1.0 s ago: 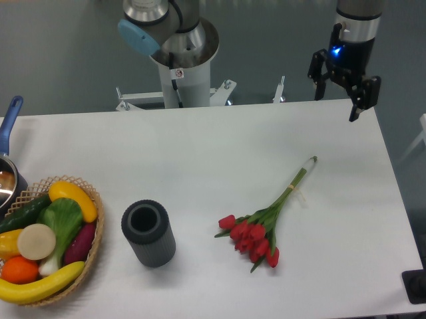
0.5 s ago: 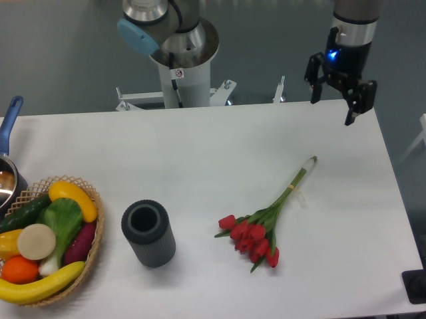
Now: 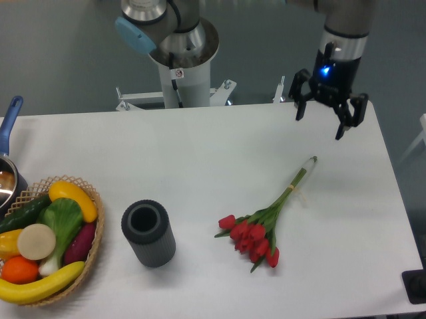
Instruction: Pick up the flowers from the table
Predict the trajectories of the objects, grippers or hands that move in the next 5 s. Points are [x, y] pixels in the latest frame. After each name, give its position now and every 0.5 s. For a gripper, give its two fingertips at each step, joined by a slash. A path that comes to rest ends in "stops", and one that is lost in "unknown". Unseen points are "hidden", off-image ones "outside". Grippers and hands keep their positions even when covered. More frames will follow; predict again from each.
red tulip bouquet: [265, 221] [265, 221] [265, 221] [265, 221] [265, 221] [265, 221] [265, 221] [261, 218] [260, 217] [261, 216] [254, 214]
gripper: [336, 135]/[300, 117] [309, 169]/[275, 149] [306, 195]/[272, 176] [295, 206]/[264, 186] [290, 212]/[260, 192] [287, 215]/[258, 195] [286, 218]/[257, 198] [272, 216]/[253, 203] [272, 216]/[257, 206] [271, 214]/[261, 207] [275, 207]/[265, 200]

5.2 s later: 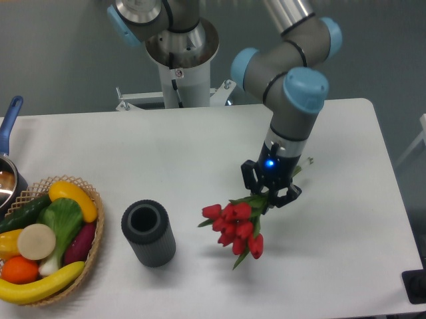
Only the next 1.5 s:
red tulip bouquet: [252, 213] [241, 211] [251, 192] [256, 184]
gripper: [267, 210]/[256, 203] [261, 210]/[248, 202] [266, 200]/[251, 192] [267, 197]/[252, 188]

